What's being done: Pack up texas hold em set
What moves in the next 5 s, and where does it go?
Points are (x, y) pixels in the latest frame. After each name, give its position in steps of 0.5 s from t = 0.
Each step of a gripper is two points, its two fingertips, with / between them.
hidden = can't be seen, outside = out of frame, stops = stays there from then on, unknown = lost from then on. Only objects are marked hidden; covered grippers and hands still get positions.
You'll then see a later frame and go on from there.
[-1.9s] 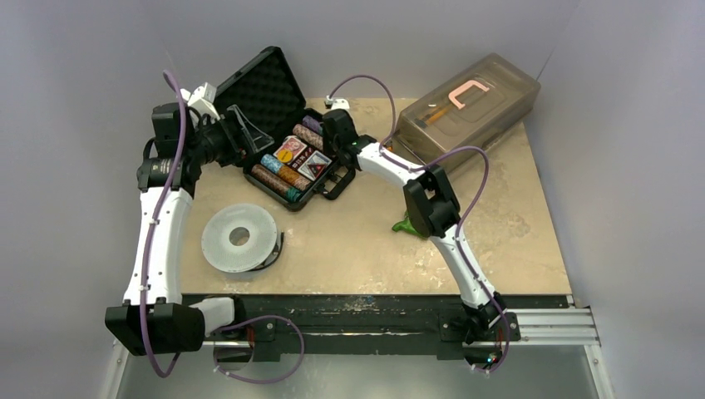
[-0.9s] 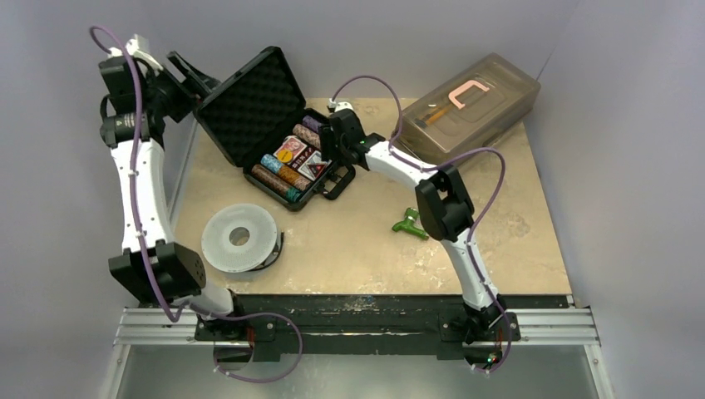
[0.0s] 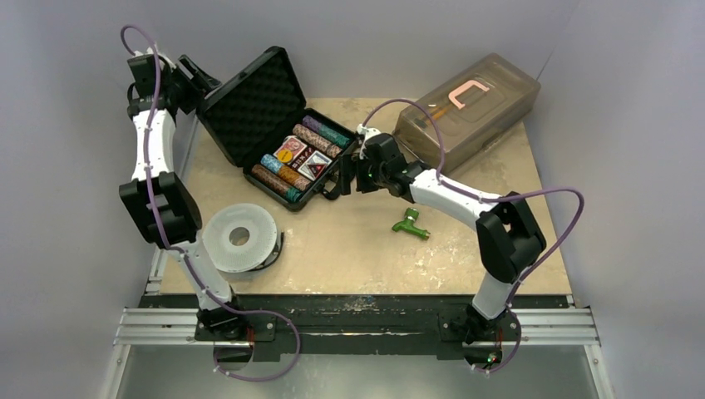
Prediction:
black poker set case: (277, 133) (296, 150) (301, 154) stops
robot's left gripper: (207, 98)/(221, 84) (260, 131)/(273, 118) (290, 160)/(298, 154) (292, 180)/(295, 177) stops
robot's right gripper: (337, 187)/(361, 182) (344, 185)/(365, 184) (348, 186)/(353, 185) (347, 179)/(347, 179) (346, 179)/(349, 178) (346, 176)/(353, 178) (338, 176)/(342, 178) (338, 174)/(340, 176) (326, 175)/(329, 177) stops

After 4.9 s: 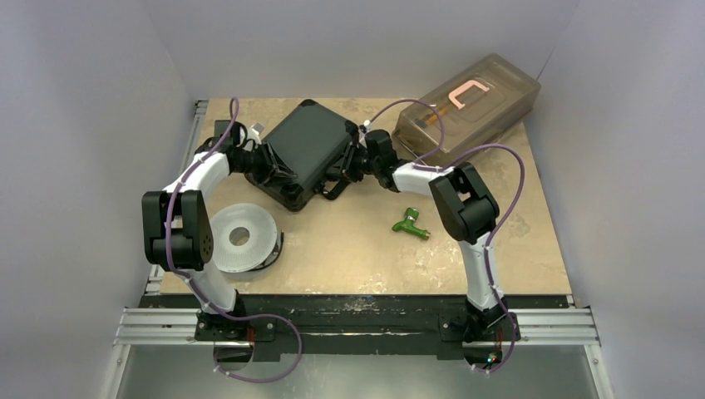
robot's left gripper: (292, 181)/(296, 178) (293, 181)/(296, 178) (293, 181)/(296, 177) (292, 180)/(296, 176) (294, 179)/(301, 174) (306, 170)/(311, 166) stops
robot's right gripper: (325, 172)/(328, 173) (323, 166)/(328, 168) (320, 162)/(326, 164) (323, 148)/(329, 149) (338, 158)/(344, 159) (335, 175)/(344, 180) (334, 173)/(341, 177) (340, 174)/(349, 178) (340, 178)/(345, 181) (341, 178)/(342, 178) (336, 168)/(336, 168)

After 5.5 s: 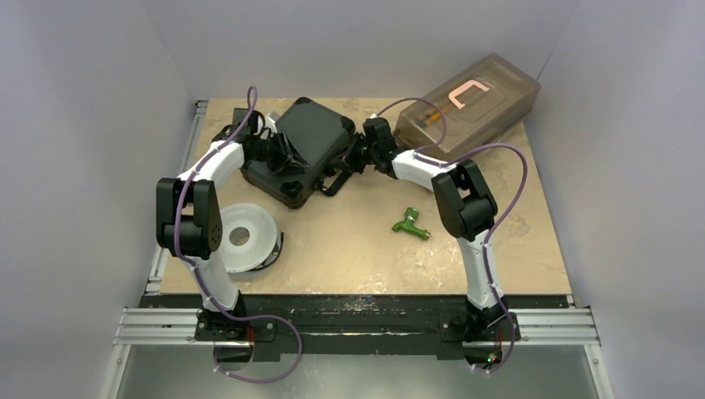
robot's left gripper: (305, 171)/(309, 168) (305, 171)/(309, 168) (305, 171)/(309, 168) (305, 171)/(309, 168) (305, 171)/(307, 170) (306, 171)/(307, 170) (306, 171)/(306, 170) (306, 172)/(306, 171) (304, 173)/(307, 171) (286, 167)/(301, 164) (245, 197)/(271, 202)
robot's right gripper: (329, 163)/(329, 163) (327, 160)/(329, 162) (328, 160)/(329, 160) (331, 155)/(332, 156) (334, 162)/(334, 162) (336, 172)/(336, 172) (334, 175)/(334, 175) (333, 175)/(333, 175) (331, 170)/(336, 172) (378, 174)/(410, 171) (466, 198)/(504, 199)

